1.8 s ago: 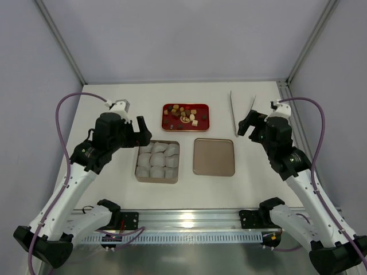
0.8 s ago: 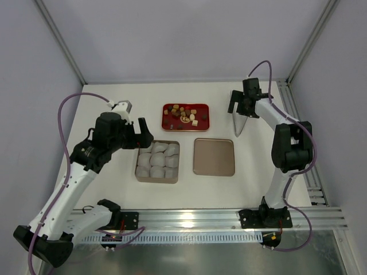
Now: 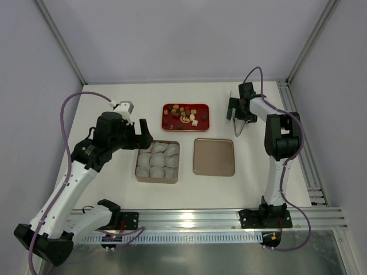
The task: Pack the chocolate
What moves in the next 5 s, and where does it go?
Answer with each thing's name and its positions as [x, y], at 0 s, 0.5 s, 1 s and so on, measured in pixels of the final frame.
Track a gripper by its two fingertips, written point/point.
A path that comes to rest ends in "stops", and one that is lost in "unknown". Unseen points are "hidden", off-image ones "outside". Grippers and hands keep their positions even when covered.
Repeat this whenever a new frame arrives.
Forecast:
metal tongs: [240, 113] [240, 113] [240, 114] [241, 113] [243, 110] [224, 113] [209, 121] [202, 128] [202, 130] stops
robot's right gripper: [230, 120]/[247, 122] [231, 119]/[247, 121] [232, 120]/[245, 123] [236, 123]/[243, 124] [239, 113]/[247, 115] [221, 117]/[228, 117] [203, 127]/[210, 126] [201, 131]/[208, 130] [200, 135]/[207, 134] stops

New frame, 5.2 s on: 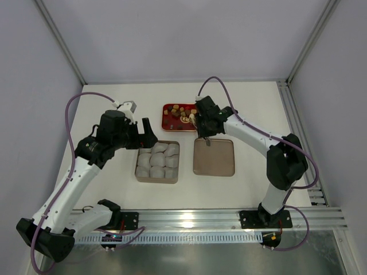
metal tongs: [201, 131] [201, 129] [200, 127] [186, 134] [167, 148] [161, 154] [166, 147] [178, 130] [192, 124] [194, 131] [192, 134]
square white chocolate: [194, 121] [192, 120] [190, 117] [173, 123] [150, 138] [146, 146] stops
robot's left gripper: [137, 140]/[157, 139] [137, 140]/[157, 139] [136, 139]/[156, 138] [130, 132]/[151, 129] [126, 131]/[147, 127] stops
robot's right gripper: [200, 136]/[205, 135] [201, 133]/[205, 133] [200, 132]/[204, 131] [187, 135]/[192, 134] [166, 155]/[171, 153] [163, 159]/[167, 157] [161, 158]/[168, 155] [165, 149]/[172, 146] [195, 127]/[202, 126] [192, 136]/[198, 135] [190, 137]/[196, 136]

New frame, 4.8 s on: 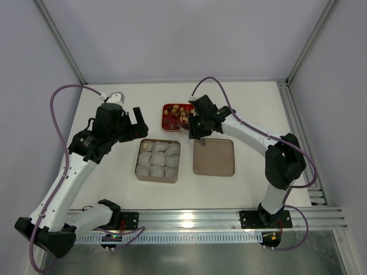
metal tongs: [192, 133] [192, 135] [191, 131] [191, 126] [182, 135] [176, 147] [175, 151] [176, 149] [196, 122] [206, 122] [209, 123]
dark chocolate piece: [180, 127] [182, 126] [182, 122] [179, 117] [167, 125] [160, 137] [160, 142] [159, 147] stops
robot's right gripper: [190, 138]/[197, 136] [190, 138]/[196, 137] [190, 134]/[195, 134] [191, 132]/[196, 131] [184, 136]/[188, 135] [178, 154]/[182, 152] [176, 157]/[181, 155] [175, 157]/[181, 154] [196, 127]/[203, 126] [208, 126]/[215, 125] [209, 127]/[216, 126]

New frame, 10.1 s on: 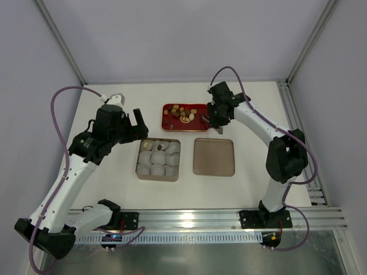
metal tongs: [213, 124] [213, 121] [212, 120] [213, 125] [214, 128] [215, 128] [214, 126] [212, 123] [202, 125] [192, 139] [190, 148]
dark chocolate piece: [205, 120] [205, 122] [204, 124] [204, 124] [204, 124] [205, 124] [204, 121] [201, 117] [187, 117] [175, 132] [173, 141]
robot's right gripper: [211, 127]/[216, 126] [211, 125]/[215, 124] [210, 124]/[217, 123] [212, 130]/[219, 129] [213, 132]/[220, 130] [214, 133]/[219, 132] [213, 129]/[218, 128] [212, 127]/[217, 127] [206, 127]/[210, 126] [189, 145]/[194, 143] [190, 153]/[195, 151]

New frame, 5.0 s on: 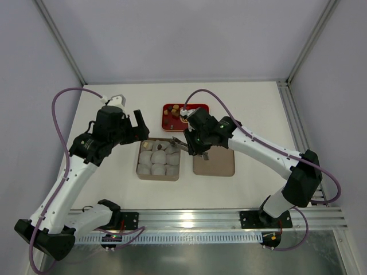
metal tongs: [190, 148] [189, 149] [190, 130] [191, 119] [190, 118] [187, 119] [185, 120] [186, 116] [181, 123] [166, 152] [162, 161]
dark chocolate piece: [173, 141] [175, 149] [175, 149] [174, 148] [174, 148] [174, 148] [174, 148] [174, 148] [174, 148] hidden hidden
caramel-coloured chocolate cube: [174, 111] [174, 111] [174, 111] [174, 111] [174, 111] [174, 111] [174, 111] [173, 107] [165, 114] [146, 145] [144, 154]
robot's left gripper: [127, 135]/[148, 130] [127, 135]/[148, 131] [127, 135]/[148, 131] [126, 135]/[148, 131] [126, 135]/[148, 131] [126, 136]/[148, 131] [126, 136]/[148, 131] [126, 136]/[148, 131] [125, 131]/[147, 127] [122, 128]/[144, 123] [120, 128]/[143, 124]
robot's right gripper: [190, 153]/[195, 151] [190, 154]/[195, 152] [190, 147]/[196, 144] [196, 121]/[203, 119] [189, 123]/[196, 120] [185, 122]/[191, 119] [185, 124]/[189, 122] [186, 121]/[189, 119] [184, 125]/[188, 124] [166, 160]/[169, 157] [163, 166]/[167, 164]

